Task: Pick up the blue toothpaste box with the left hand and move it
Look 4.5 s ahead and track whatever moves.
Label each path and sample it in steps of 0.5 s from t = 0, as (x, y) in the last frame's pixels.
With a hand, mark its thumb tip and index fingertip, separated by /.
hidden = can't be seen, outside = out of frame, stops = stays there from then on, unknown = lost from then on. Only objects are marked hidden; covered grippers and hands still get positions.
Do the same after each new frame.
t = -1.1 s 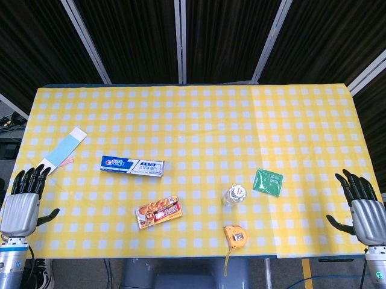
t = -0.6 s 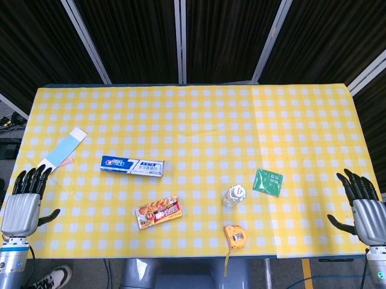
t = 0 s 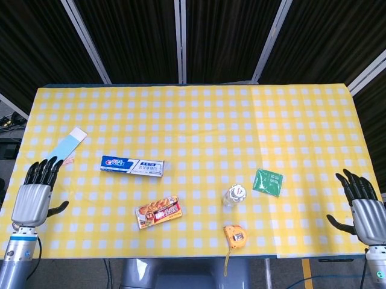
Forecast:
blue toothpaste box: (132, 166) (132, 166) (132, 166) (131, 169) (129, 163) (113, 141) (89, 112) (88, 111) (123, 148) (124, 184)
toothpaste tube: hidden hidden hidden hidden hidden hidden (129, 128) (138, 145) (137, 149) (136, 149)
left robot hand: (68, 202)/(62, 160) (89, 184)/(94, 150) (108, 180)/(117, 148) (122, 180)/(131, 153) (125, 173)/(133, 149) (114, 153)/(120, 130) (97, 127)/(102, 106) (95, 125)/(101, 105) (106, 154)/(120, 120) (104, 182)/(113, 142)
right robot hand: (327, 215)/(336, 173) (328, 215)/(337, 173) (331, 214)/(342, 171) (334, 211)/(347, 170) (334, 211)/(347, 170) (333, 212)/(346, 170) (332, 212)/(345, 170) (332, 213)/(344, 170) (331, 213)/(343, 171) (330, 214)/(341, 172)

